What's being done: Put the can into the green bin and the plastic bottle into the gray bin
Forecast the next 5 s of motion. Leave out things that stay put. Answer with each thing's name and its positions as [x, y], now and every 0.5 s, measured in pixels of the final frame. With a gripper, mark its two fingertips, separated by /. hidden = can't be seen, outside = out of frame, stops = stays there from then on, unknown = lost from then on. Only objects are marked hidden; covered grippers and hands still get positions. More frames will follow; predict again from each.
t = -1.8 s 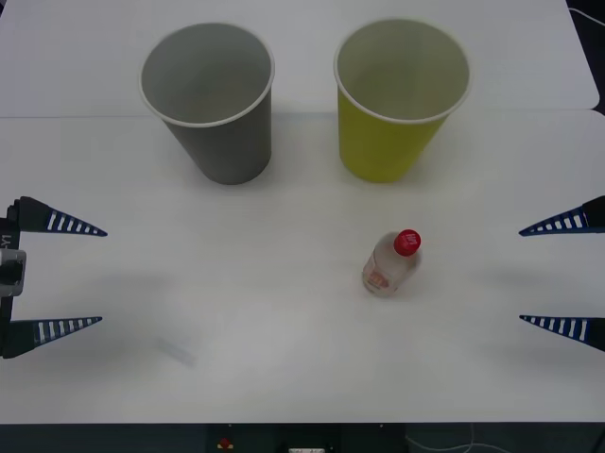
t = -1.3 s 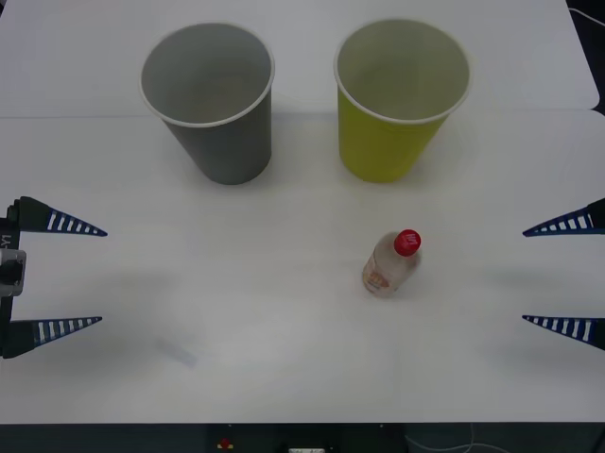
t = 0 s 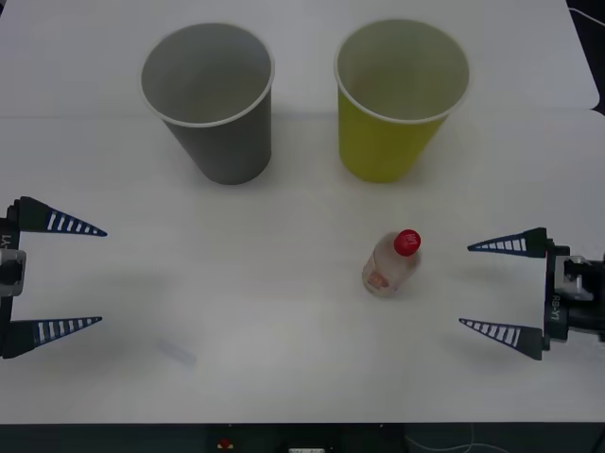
plastic bottle with red cap: [391, 264] [391, 264] [391, 264] [391, 264] [392, 264] [394, 263] [396, 253] [399, 235] [402, 207] [369, 149] [323, 82]
robot's right gripper: [462, 330]/[466, 262] [424, 315]/[433, 252] [389, 302]/[401, 244] [368, 301]/[381, 244] [368, 284]/[373, 263] [368, 280]/[370, 267] [372, 276]/[374, 263] [375, 263]/[379, 251] [375, 244]/[382, 235] [382, 195]/[389, 184] [325, 115]/[333, 104]

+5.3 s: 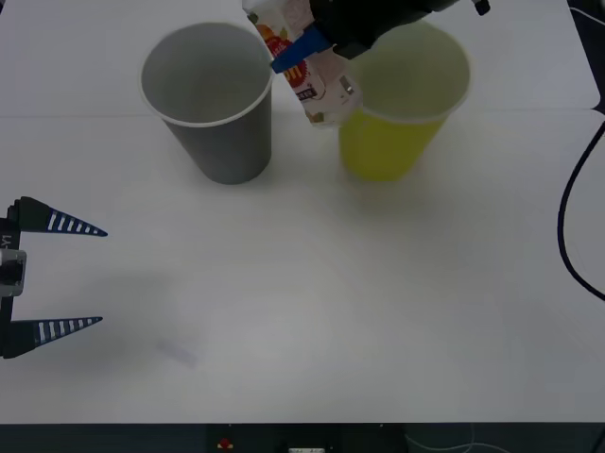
plastic bottle with red cap: [299, 45] [220, 27] [199, 43] [203, 80] [208, 100] stops
robot's right gripper: [278, 77]/[288, 67] [194, 45]/[206, 36] [175, 58]/[187, 48] [159, 70]/[191, 43] [149, 66]/[201, 23] [205, 50]/[246, 8] [294, 118]/[319, 61] [384, 209]/[397, 139] [460, 276]/[461, 198] [509, 317]/[502, 235] [540, 325]/[530, 245]

